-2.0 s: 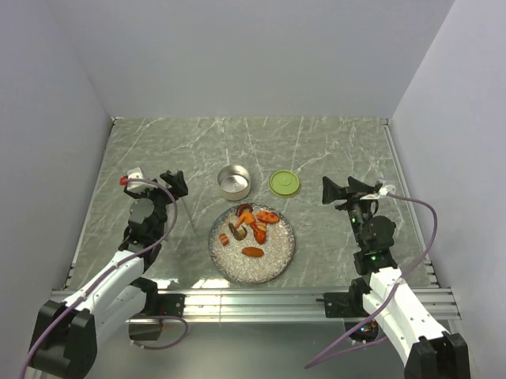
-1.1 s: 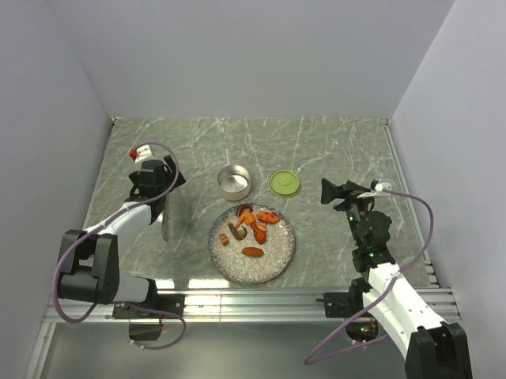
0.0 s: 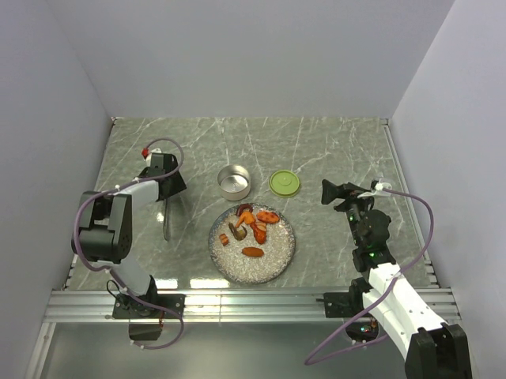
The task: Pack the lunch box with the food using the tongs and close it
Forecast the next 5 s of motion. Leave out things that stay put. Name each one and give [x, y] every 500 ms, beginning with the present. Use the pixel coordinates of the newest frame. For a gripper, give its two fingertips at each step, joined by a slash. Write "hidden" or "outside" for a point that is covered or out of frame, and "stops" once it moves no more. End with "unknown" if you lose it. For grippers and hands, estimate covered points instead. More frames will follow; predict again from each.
metal tongs: [176, 207] [180, 205] [181, 203] [185, 201] [189, 199] [193, 192] [204, 202] [211, 214] [216, 218] stops
robot's left gripper: [165, 194]/[180, 188] [170, 191]/[182, 187] [169, 190]/[185, 184] [173, 189]/[183, 186] [174, 175]/[186, 172] [178, 177]/[191, 174] [194, 188]/[207, 187] [202, 198]/[215, 198] [210, 203]/[222, 204] stops

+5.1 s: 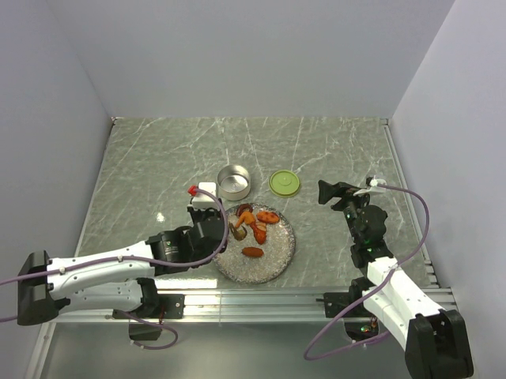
metal tongs: [217, 216] [217, 203] [224, 173] [225, 155] [227, 150] [228, 157] [229, 175] [233, 189] [234, 191] [232, 189] [231, 187]
small pork belly piece: hidden hidden [230, 192] [228, 176] [231, 178] [235, 187] stops
robot's left gripper: [212, 202]/[220, 203] [213, 192]/[220, 192] [218, 155]/[225, 155] [222, 138]/[229, 139] [223, 134]/[234, 136] [218, 138]/[227, 139] [225, 171]/[235, 173] [227, 176]/[236, 179] [233, 176]/[242, 179] [235, 177]/[241, 179] [228, 170]/[234, 172]

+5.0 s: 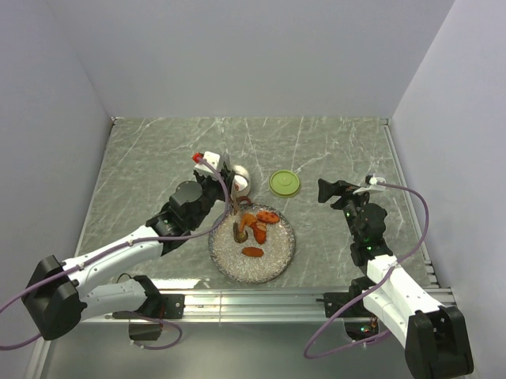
metal tongs: [231, 186] [223, 160] [224, 156] [223, 160] [227, 175] [229, 193] [229, 207] [229, 208] [228, 206] [226, 191] [223, 163]
dark red octopus tentacle: [243, 201] [233, 174] [233, 173] [230, 185] [230, 187] [230, 187] [230, 187] hidden hidden hidden [230, 187]
brown shrimp: [240, 234] [240, 234] [240, 234] [240, 234] [240, 234] [240, 234] [239, 234] [238, 233] [236, 232] [233, 219] [232, 192]
robot's left gripper: [228, 169]/[234, 171] [217, 144]/[224, 145] [220, 140]/[226, 141] [216, 138]/[227, 141] [219, 150]/[230, 153] [222, 181]/[232, 183] [221, 187]/[231, 188] [221, 188]/[229, 188] [222, 187]/[229, 187] [216, 175]/[223, 175] [217, 145]/[224, 145]

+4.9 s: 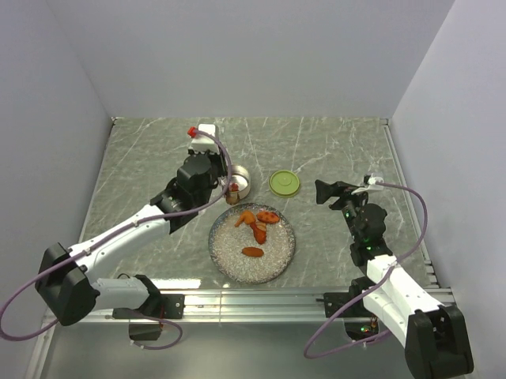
metal tongs: [223, 166] [225, 148] [227, 143] [234, 154] [237, 177] [234, 192] [234, 199] [236, 201] [235, 200] [230, 189] [224, 160]
brown shrimp: [232, 195] [232, 177] [234, 176] [236, 183] stops
orange bent chicken wing: [245, 217] [245, 217] [245, 217] [245, 217] [245, 217] [245, 217] [245, 217] [246, 217] [244, 216] [240, 204] [238, 174]
robot's left gripper: [217, 148]/[224, 149] [218, 126]/[225, 127] [220, 121]/[230, 122] [221, 127]/[230, 128] [232, 159]/[241, 163] [230, 177]/[239, 182] [232, 182]/[240, 186] [235, 185]/[242, 190] [238, 186]/[242, 189] [230, 179]/[235, 181] [225, 146]/[231, 148]

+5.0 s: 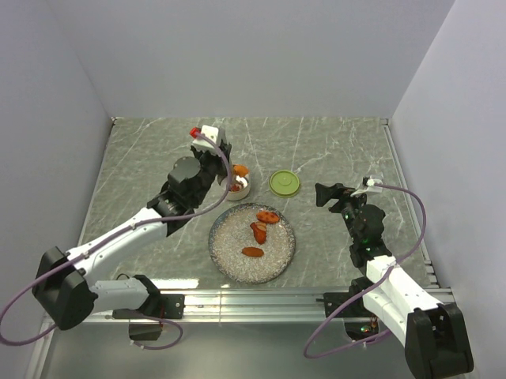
metal tongs: [224, 158] [224, 154] [227, 157] [239, 184] [245, 200] [244, 202] [245, 202] [244, 203] [245, 206] [244, 208] [245, 214]
robot's left gripper: [224, 143]/[229, 144] [220, 138]/[228, 139] [221, 137]/[229, 139] [237, 169]/[244, 171] [243, 180]/[251, 183] [240, 183]/[248, 185] [237, 186]/[247, 188] [241, 187]/[250, 190] [240, 186]/[250, 189] [236, 189]/[246, 192] [237, 196]/[248, 199]

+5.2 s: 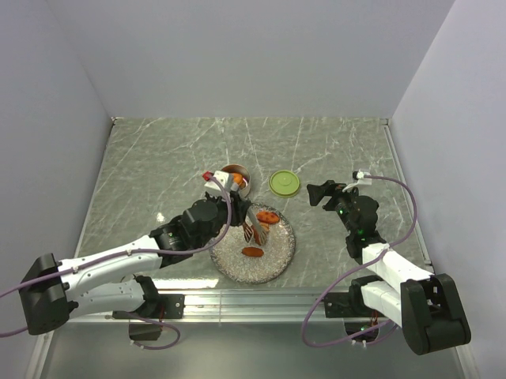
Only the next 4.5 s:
metal tongs: [246, 216] [250, 218] [252, 216] [254, 214] [253, 210] [250, 204] [238, 184] [231, 152] stops
red-orange chicken drumstick: [259, 235] [257, 235] [256, 235] [256, 234] [254, 231] [249, 226] [238, 206] [231, 176] stops
robot's left gripper: [240, 198]/[250, 201] [246, 196]/[256, 200] [249, 192]/[258, 196] [252, 191]/[261, 195] [253, 190]/[262, 194] [251, 187]/[259, 190] [235, 168]/[243, 171] [226, 132]/[234, 134] [230, 133]/[237, 135] [230, 133]/[239, 136]

